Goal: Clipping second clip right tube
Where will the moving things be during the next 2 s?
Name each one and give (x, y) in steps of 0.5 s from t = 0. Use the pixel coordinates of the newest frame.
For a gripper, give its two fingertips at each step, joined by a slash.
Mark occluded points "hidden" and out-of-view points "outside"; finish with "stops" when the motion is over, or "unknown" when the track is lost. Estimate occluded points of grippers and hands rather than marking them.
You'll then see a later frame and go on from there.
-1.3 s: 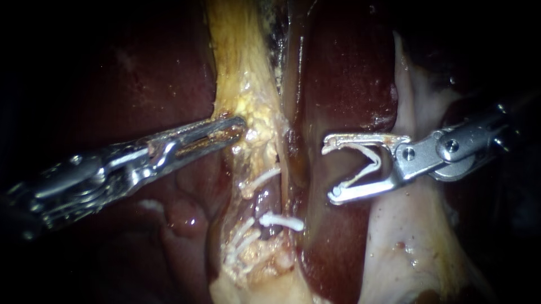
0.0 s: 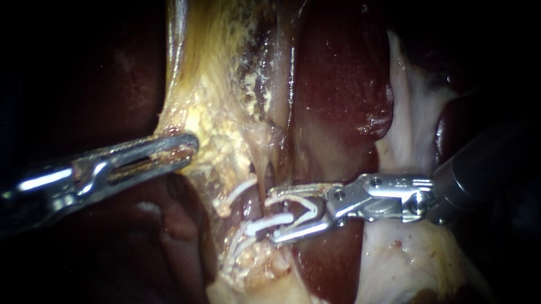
white surgical clip: (295, 212) (292, 210) (289, 209) (271, 216) (269, 219)
right gripper: (268, 193)/(275, 237) (268, 190)/(268, 236) (267, 188)/(262, 234) (248, 204)/(249, 239) (246, 215)/(245, 225)

